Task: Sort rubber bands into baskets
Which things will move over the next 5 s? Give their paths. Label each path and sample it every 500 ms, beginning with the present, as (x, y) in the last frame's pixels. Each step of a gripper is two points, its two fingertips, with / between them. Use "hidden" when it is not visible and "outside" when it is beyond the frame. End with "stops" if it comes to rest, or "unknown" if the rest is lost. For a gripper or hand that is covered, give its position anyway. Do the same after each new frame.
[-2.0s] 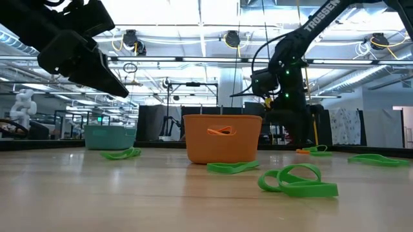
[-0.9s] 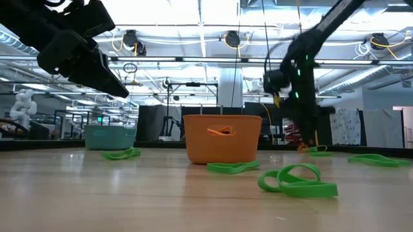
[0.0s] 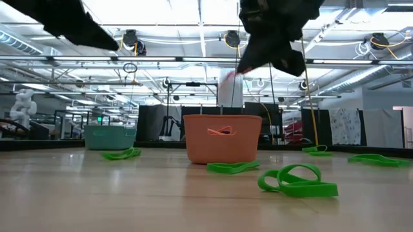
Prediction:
orange rubber band: (230, 78) (212, 106) hidden hidden hidden hidden hidden hidden hidden hidden hidden
green rubber band: (117, 155) (117, 155) (117, 155) (117, 155) (117, 155) (114, 148) (109, 122) (108, 99) (113, 118) hidden hidden
robot's left gripper: (118, 48)/(116, 44) (123, 38)/(119, 36) (111, 79)/(106, 77) (109, 126)/(98, 129) (116, 160)/(107, 165) (107, 166)/(107, 167) (126, 86)/(126, 86) (116, 96)/(116, 96) (119, 114)/(119, 114) (113, 120)/(116, 121) (112, 96)/(115, 88)
robot's right gripper: (240, 73)/(240, 73) (229, 103)/(229, 103) (219, 97)/(222, 99) (209, 92)/(217, 98) (185, 69)/(193, 75) (209, 17)/(214, 20) (245, 39)/(245, 37) (203, 68)/(204, 69) (195, 64)/(198, 64) (208, 46)/(210, 49) (209, 46)/(210, 49)

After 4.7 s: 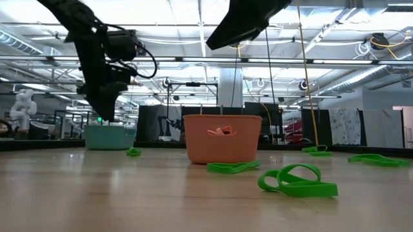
green rubber band: hidden hidden hidden hidden hidden hidden hidden (111, 87) (116, 106) (118, 119) hidden
robot's left gripper: (106, 120)/(111, 122) (97, 80)/(95, 67) outside outside outside outside (60, 85)/(59, 85) (120, 70)/(120, 70) (115, 96)/(115, 96) (115, 114)/(117, 114) (114, 114)/(118, 115)
robot's right gripper: (209, 46)/(211, 49) (211, 48)/(213, 51) (218, 47)/(219, 51) (218, 45)/(219, 50) (218, 45)/(219, 50) (202, 37)/(204, 42) (251, 65)/(249, 68) (291, 89)/(295, 85) (317, 113)/(321, 107) (334, 120)/(337, 119) (370, 153)/(371, 150)

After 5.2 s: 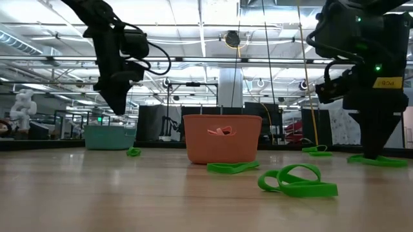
green rubber band: (370, 159) (364, 155) (312, 94) (267, 32) (260, 35) (254, 38) (253, 42) (254, 43) (246, 53) (203, 85) (127, 106)
robot's left gripper: (117, 115)/(121, 114) (138, 103)/(141, 99) (192, 25)/(188, 9) (231, 36)/(232, 15) (238, 34)/(239, 14) (245, 18)/outside (244, 32)/(246, 13) (244, 27)/(245, 24) (244, 33)/(244, 33) (213, 65)/(213, 64) (136, 96)/(136, 96)
robot's right gripper: (372, 158)/(374, 155) (372, 156)/(372, 156) (297, 84)/(297, 84) (259, 24)/(259, 24) (254, 31)/(254, 31) (249, 35)/(249, 35) (248, 35)/(248, 35) (248, 35)/(248, 35) (248, 35)/(248, 36) (249, 49)/(251, 52) (258, 68)/(259, 69)

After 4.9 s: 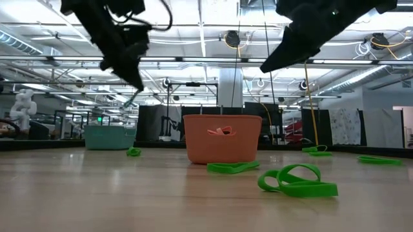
green rubber band: (130, 102) (115, 124) hidden hidden hidden hidden hidden hidden hidden hidden hidden
green rubber band: hidden hidden hidden hidden hidden hidden hidden hidden hidden (130, 107) (120, 117)
robot's left gripper: (144, 89)/(144, 89) (115, 117)/(116, 117) (115, 118)/(118, 120) (137, 110)/(142, 111) (189, 117)/(191, 115) (199, 136)/(200, 137) (197, 152)/(198, 154) (199, 143)/(199, 143) (175, 101)/(175, 101) (123, 104)/(123, 104) (115, 117)/(115, 117)
robot's right gripper: (261, 70)/(262, 72) (249, 47)/(251, 50) (246, 25)/(247, 31) (257, 36)/(256, 40) (254, 42)/(253, 45) (248, 71)/(248, 71) (245, 75)/(245, 75) (244, 76)/(245, 76) (246, 78)/(247, 79) stops

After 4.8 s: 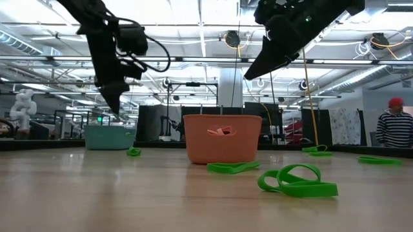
green rubber band: (315, 149) (315, 149) (315, 149) (315, 149) (315, 149) (314, 149) (314, 142) (309, 127) (281, 103) (251, 75) (226, 48)
robot's left gripper: (117, 113)/(117, 113) (115, 118)/(116, 120) (113, 118)/(116, 121) (127, 94)/(129, 94) (131, 89)/(133, 88) (130, 89)/(133, 88) (135, 86)/(138, 85) (136, 86)/(138, 85) (144, 83)/(147, 81) (190, 60)/(189, 49) (212, 59)/(210, 47)
robot's right gripper: (246, 78)/(247, 79) (246, 78)/(247, 79) (250, 84)/(253, 84) (294, 120)/(296, 119) (311, 141)/(316, 139) (324, 153)/(328, 151) (323, 140)/(323, 140) (309, 121)/(309, 121) (296, 108)/(296, 108) (242, 55)/(242, 55) (225, 41)/(225, 41)

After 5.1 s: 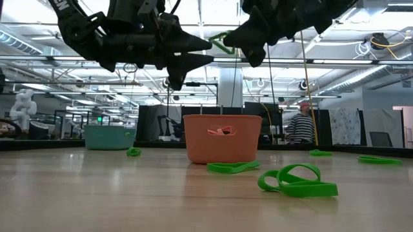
green rubber band: (221, 43) (220, 46) (219, 49) (204, 61) (168, 85) (132, 108) hidden hidden hidden hidden hidden
robot's left gripper: (213, 57)/(210, 45) (210, 52)/(205, 39) (213, 56)/(210, 45) (212, 52)/(211, 52) (166, 97)/(166, 97) (118, 110)/(118, 110) (110, 122)/(112, 124) (106, 120)/(109, 123) (143, 101)/(139, 97) (141, 137)/(133, 137) (137, 156)/(129, 157)
robot's right gripper: (223, 43)/(223, 43) (225, 48)/(225, 48) (223, 47)/(223, 47) (224, 49)/(223, 54) (236, 64)/(234, 73) stops

